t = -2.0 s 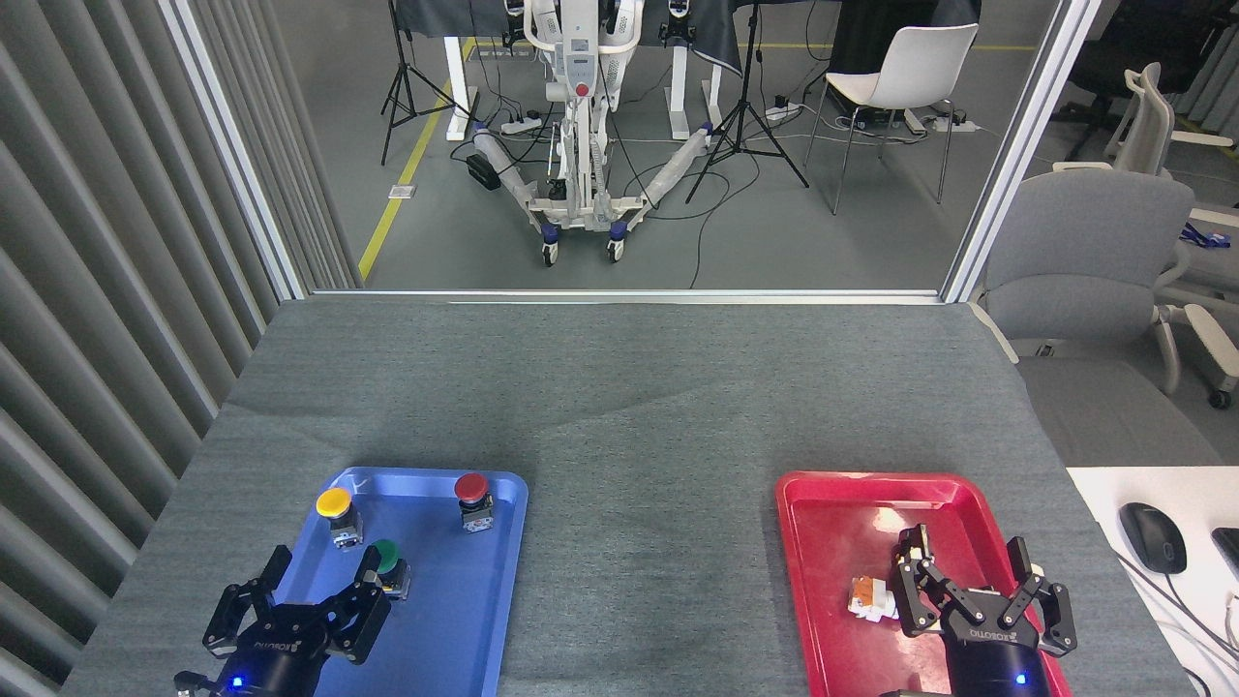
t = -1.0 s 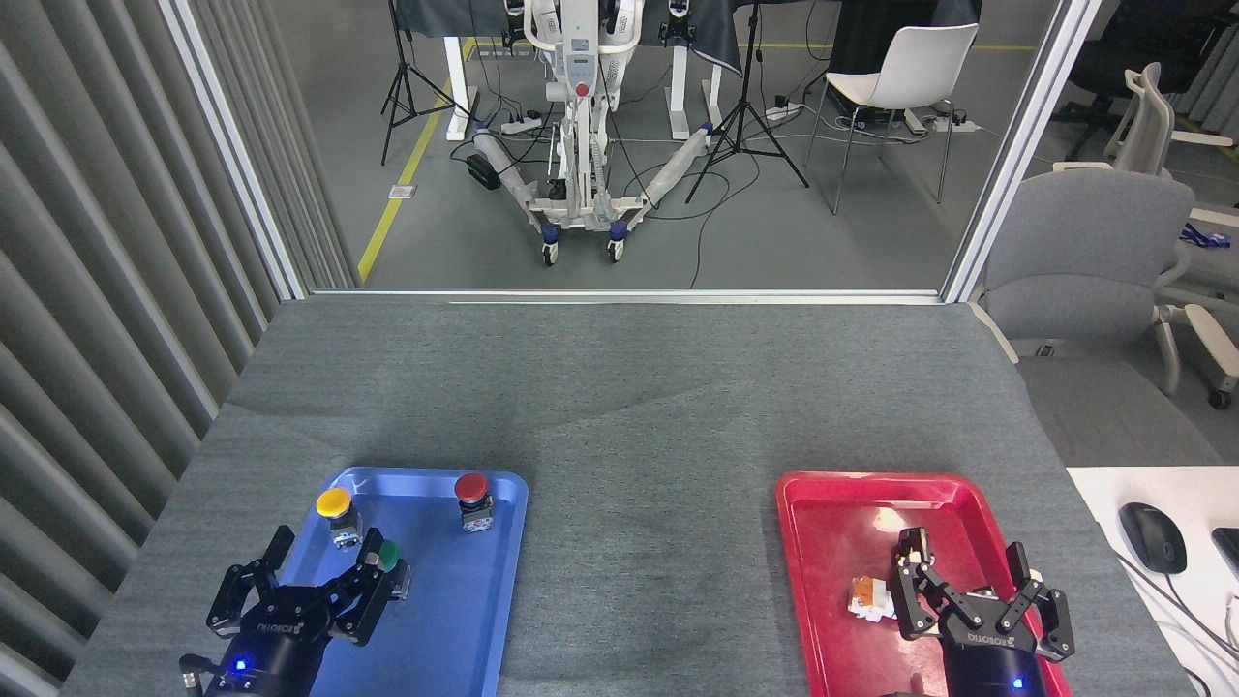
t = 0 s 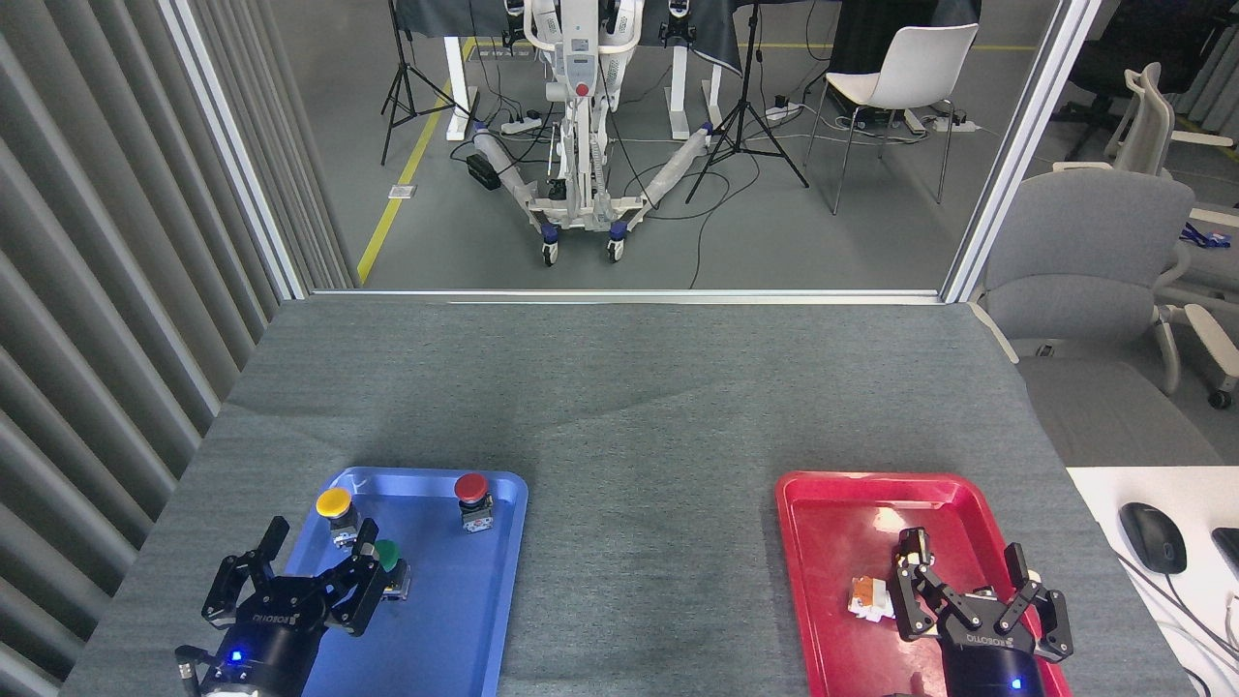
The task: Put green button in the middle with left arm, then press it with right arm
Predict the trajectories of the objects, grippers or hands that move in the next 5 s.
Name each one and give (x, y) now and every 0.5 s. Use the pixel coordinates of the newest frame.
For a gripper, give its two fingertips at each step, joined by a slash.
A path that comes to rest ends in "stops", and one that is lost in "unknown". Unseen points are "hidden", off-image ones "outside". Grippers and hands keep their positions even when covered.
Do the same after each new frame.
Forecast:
green push button: (387, 567) (387, 567) (387, 567) (387, 567) (387, 567) (387, 567) (387, 567) (367, 566) (379, 568) (485, 519) (657, 561)
robot's left gripper: (285, 514)/(366, 515) (285, 514)/(367, 514) (283, 506)/(365, 506) (282, 508)/(364, 508) (287, 525)/(369, 525) (372, 571)/(450, 580) (366, 568)/(432, 572) (337, 548)/(384, 548) (378, 551)/(378, 551) (504, 497)/(504, 497) (665, 539)/(666, 539)

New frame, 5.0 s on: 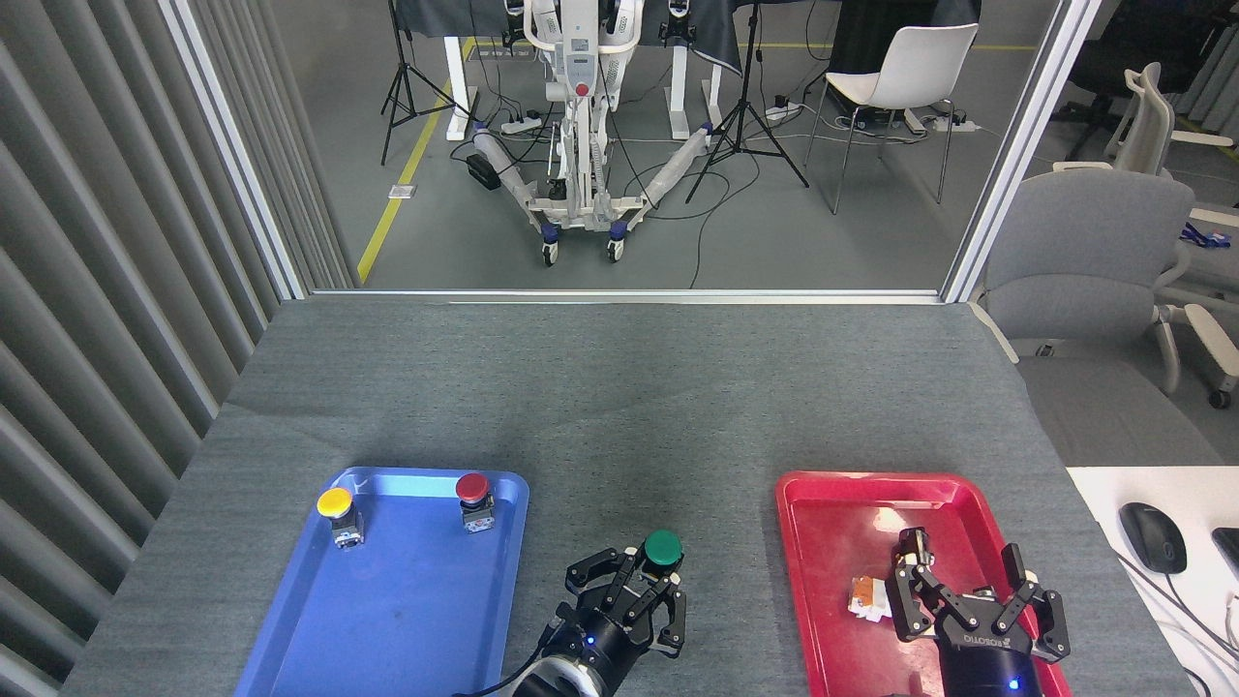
robot's left gripper: (665, 539)/(666, 539) (624, 547)/(690, 584) (587, 513)/(660, 545) (364, 522)/(453, 524) (334, 537)/(418, 538) (333, 535)/(417, 535) (334, 517)/(418, 516) (328, 506)/(411, 503) stops
robot's right gripper: (1006, 547)/(918, 535) (1005, 547)/(917, 535) (1005, 547)/(917, 535) (1005, 548)/(917, 536) (1004, 545)/(917, 533) (1004, 540)/(917, 528) (1004, 539)/(917, 527) (1005, 539)/(918, 527) (1007, 539)/(920, 526) (1007, 539)/(919, 526) (951, 525)/(923, 523)

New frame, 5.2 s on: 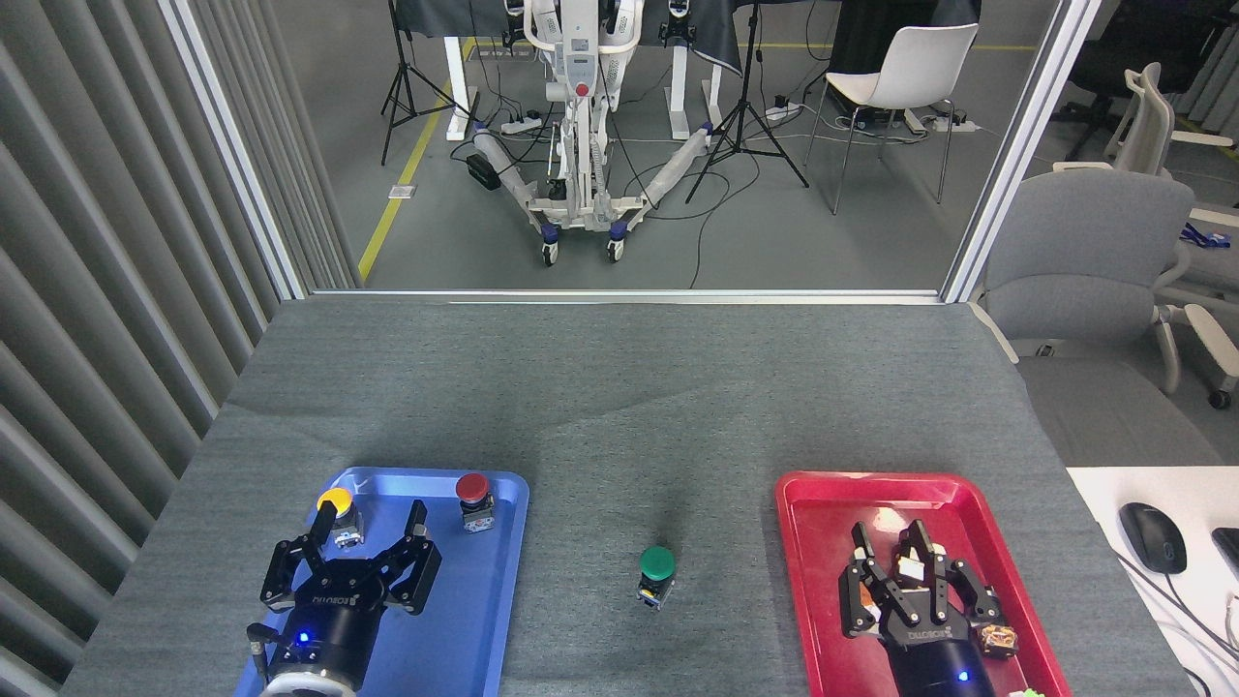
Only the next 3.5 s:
robot's right gripper: (877, 523)/(877, 523) (741, 533)/(741, 533) (678, 539)/(678, 539) (667, 563)/(667, 563) (701, 508)/(668, 520) (907, 532)/(824, 534) (935, 571)/(848, 570) unknown

